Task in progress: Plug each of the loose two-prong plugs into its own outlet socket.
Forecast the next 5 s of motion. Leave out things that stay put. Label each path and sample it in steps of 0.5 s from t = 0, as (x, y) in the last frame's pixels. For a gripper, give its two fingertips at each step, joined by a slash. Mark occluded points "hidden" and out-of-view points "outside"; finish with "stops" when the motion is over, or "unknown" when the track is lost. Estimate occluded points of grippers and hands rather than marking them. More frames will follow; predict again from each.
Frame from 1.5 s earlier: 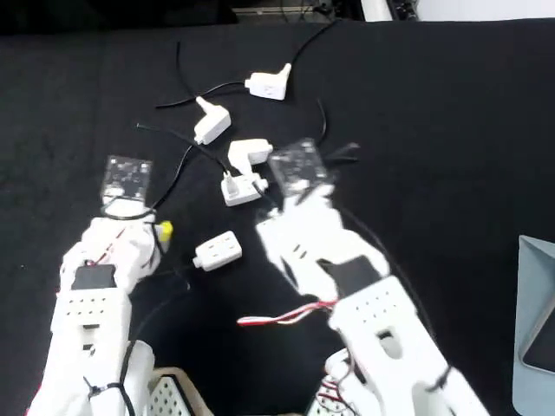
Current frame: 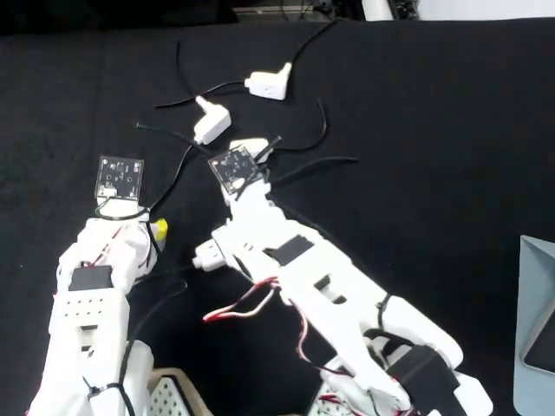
white outlet socket with black cord: (217, 252) (218, 257) (219, 261) (220, 266) (221, 266) (222, 267) (221, 268) (221, 270) (224, 274) (232, 283) (233, 284)
left gripper: (162, 222)/(149, 220) (163, 223)/(150, 221) (163, 224)/(150, 222) (164, 225)/(151, 224) (165, 225)/(151, 224) (165, 225)/(151, 224) (166, 226)/(152, 224) (166, 227)/(152, 225) (166, 227)/(153, 225) (173, 223)/(159, 221) (208, 219)/(192, 213)
right gripper: (228, 247)/(238, 240) (229, 252)/(238, 244) (229, 256)/(239, 249) (230, 261)/(239, 253) (231, 261)/(240, 253) (232, 261)/(241, 254) (232, 263)/(241, 255) (229, 263)/(239, 256) (230, 265)/(239, 258) (237, 273)/(246, 265) (238, 273)/(247, 266)

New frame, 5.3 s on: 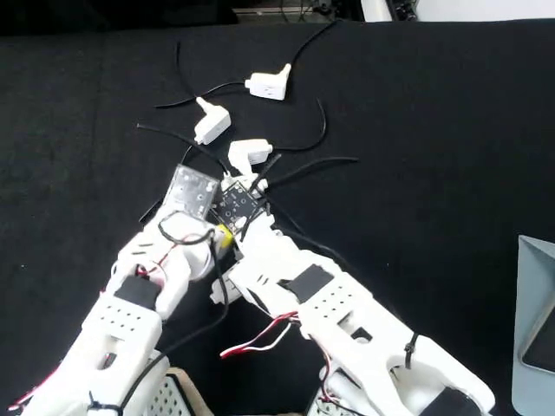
white two-prong plug with black cord: hidden hidden hidden hidden hidden hidden (281, 250) (279, 250) (277, 250) (276, 248) (267, 257)
left gripper: (230, 230)/(213, 219) (242, 238)/(217, 222) (245, 238)/(212, 219) (245, 238)/(212, 219) (205, 240)/(172, 230) (180, 247)/(151, 241) (172, 258)/(148, 252) (172, 263)/(149, 257) (172, 269)/(151, 261) stops
right gripper: (239, 274)/(249, 266) (242, 276)/(251, 268) (245, 276)/(255, 269) (245, 276)/(254, 269) (253, 271)/(263, 263) (264, 260)/(275, 254) (275, 249)/(286, 243) (274, 246)/(285, 242) (273, 243)/(285, 240) (271, 240)/(283, 237) (263, 253)/(274, 248)

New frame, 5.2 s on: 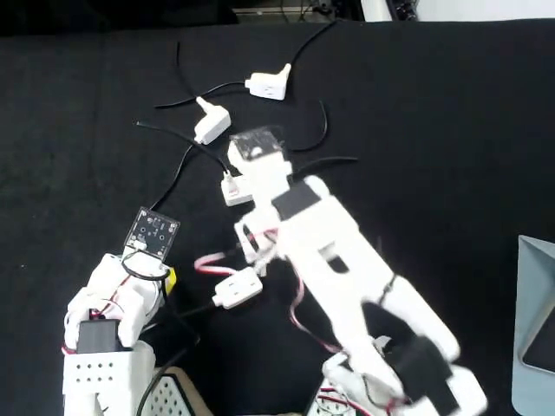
white outlet socket with black cord: (238, 288) (238, 288) (238, 288) (238, 288) (238, 288) (238, 288) (238, 288) (238, 288) (235, 280) (221, 259) (220, 259)
white two-prong plug with black cord: (263, 263) (257, 243) (246, 232) (234, 252) (238, 255) (253, 246) (271, 236) (293, 227) (306, 224) (295, 224) (277, 224)
left gripper: (173, 271)/(152, 263) (169, 238)/(143, 232) (173, 202)/(139, 198) (223, 203)/(183, 192) (241, 219)/(203, 203) (230, 244)/(195, 230) (222, 280)/(194, 264) (226, 303)/(208, 278) (243, 293)/(224, 270) (226, 263)/(204, 246) (198, 251)/(171, 244)
right gripper: (258, 261)/(270, 255) (252, 245)/(264, 240) (240, 236)/(254, 231) (229, 256)/(241, 248) (236, 262)/(246, 253) (251, 253)/(261, 245) (269, 242)/(281, 234) (290, 233)/(302, 227) (302, 230)/(314, 225) (290, 230)/(302, 224) (258, 237)/(269, 230)

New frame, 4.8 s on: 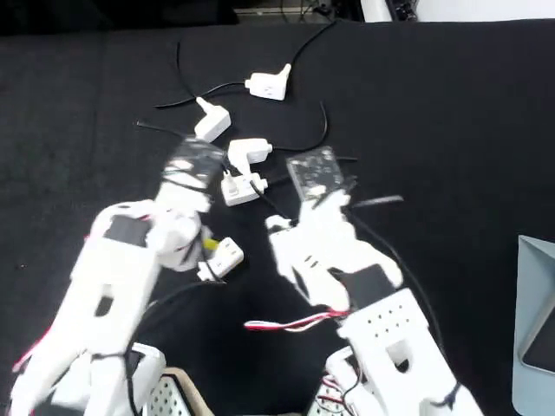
white outlet socket with black cord: (220, 259) (220, 259) (221, 259) (222, 261) (218, 270) (216, 270) (230, 247) (243, 225) (249, 216) stops
white two-prong plug with black cord: (277, 224) hidden hidden hidden hidden hidden hidden (262, 201) stops
left gripper: (219, 246)/(193, 236) (167, 257)/(139, 256) (167, 258)/(139, 257) (167, 258)/(139, 257) (167, 258)/(139, 257) (167, 258)/(139, 257) (168, 243)/(133, 242) (168, 227)/(126, 228) (136, 206)/(104, 209) (100, 212)/(92, 214) (115, 236)/(108, 237)
right gripper: (273, 230)/(285, 223) (235, 248)/(245, 241) (229, 251)/(239, 243) (230, 253)/(239, 245) (225, 262)/(234, 253) (223, 263)/(232, 254) (246, 235)/(261, 225) (268, 208)/(290, 195) (298, 210)/(316, 202) (317, 240)/(328, 236) (327, 258)/(337, 255)

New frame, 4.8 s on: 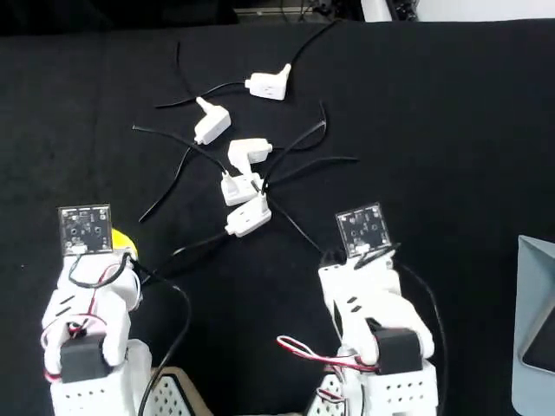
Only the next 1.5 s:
left gripper: (112, 229)/(104, 230) (121, 247)/(113, 247) (129, 265)/(122, 265) (136, 279)/(129, 279)
right gripper: (327, 253)/(336, 250) (328, 265)/(337, 263) (329, 277)/(338, 275) (330, 287)/(339, 284)

